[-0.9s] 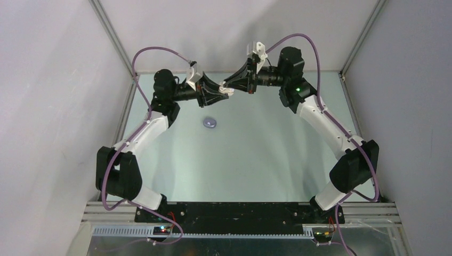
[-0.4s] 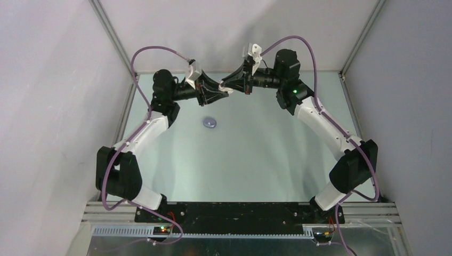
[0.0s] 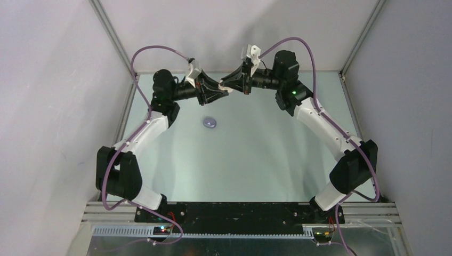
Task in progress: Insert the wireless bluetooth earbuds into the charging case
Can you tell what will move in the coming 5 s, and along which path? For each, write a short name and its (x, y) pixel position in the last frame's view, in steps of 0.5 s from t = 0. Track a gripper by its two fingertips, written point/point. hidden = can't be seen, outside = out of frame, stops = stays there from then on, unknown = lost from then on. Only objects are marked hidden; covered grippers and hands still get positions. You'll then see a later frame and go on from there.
white charging case: (225, 86) (225, 83) (225, 82) (225, 84) (225, 86) (225, 86) (225, 86) (225, 86) (226, 94) (228, 117) (236, 134)
robot's left gripper: (228, 89)/(229, 92) (228, 87)/(229, 91) (228, 87)/(229, 90) (228, 89)/(229, 92) (228, 90)/(228, 94) (227, 90)/(228, 94) (227, 90)/(228, 94) (227, 90)/(228, 94) (226, 91)/(227, 94) (227, 126)/(228, 128) (234, 139)/(235, 140)
robot's right gripper: (221, 82)/(221, 82) (221, 83)/(222, 80) (230, 84)/(235, 70) (228, 86)/(236, 68) (223, 86)/(230, 72) (222, 85)/(230, 73) (225, 85)/(234, 72) (226, 96)/(227, 80) (247, 91)/(255, 74) (270, 116)/(285, 105) (270, 118)/(286, 109)

